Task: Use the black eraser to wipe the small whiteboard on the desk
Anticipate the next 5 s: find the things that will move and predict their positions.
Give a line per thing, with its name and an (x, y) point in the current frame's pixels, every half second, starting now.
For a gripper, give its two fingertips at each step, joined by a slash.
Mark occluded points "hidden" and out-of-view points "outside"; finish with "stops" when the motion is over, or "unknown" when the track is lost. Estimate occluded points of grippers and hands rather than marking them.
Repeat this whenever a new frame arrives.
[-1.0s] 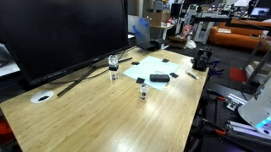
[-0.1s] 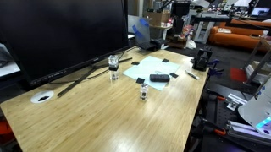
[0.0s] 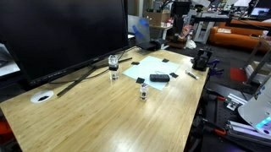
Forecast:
gripper: (173, 36)/(175, 40) (170, 44)/(172, 49) (163, 64)/(165, 69) (161, 64)/(164, 69) (159, 69)/(162, 75) (158, 72)/(161, 78) (157, 75)/(161, 81) (157, 74)/(161, 81) (157, 76)/(158, 80) stops

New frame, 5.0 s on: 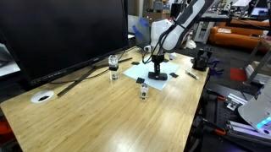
black eraser: (158, 76) (159, 72) (162, 69) (160, 69) (157, 70) (152, 73) (152, 73) (154, 77) (154, 80) stops
gripper: (156, 75)/(156, 79) (158, 72)/(157, 75) (161, 69)/(160, 72) (162, 68)/(161, 71) (155, 70)/(155, 73) (150, 73)/(151, 76) (150, 73)/(152, 76) (151, 77)/(153, 80) (151, 80)/(153, 84) (151, 81)/(153, 85) (153, 81)/(155, 88)

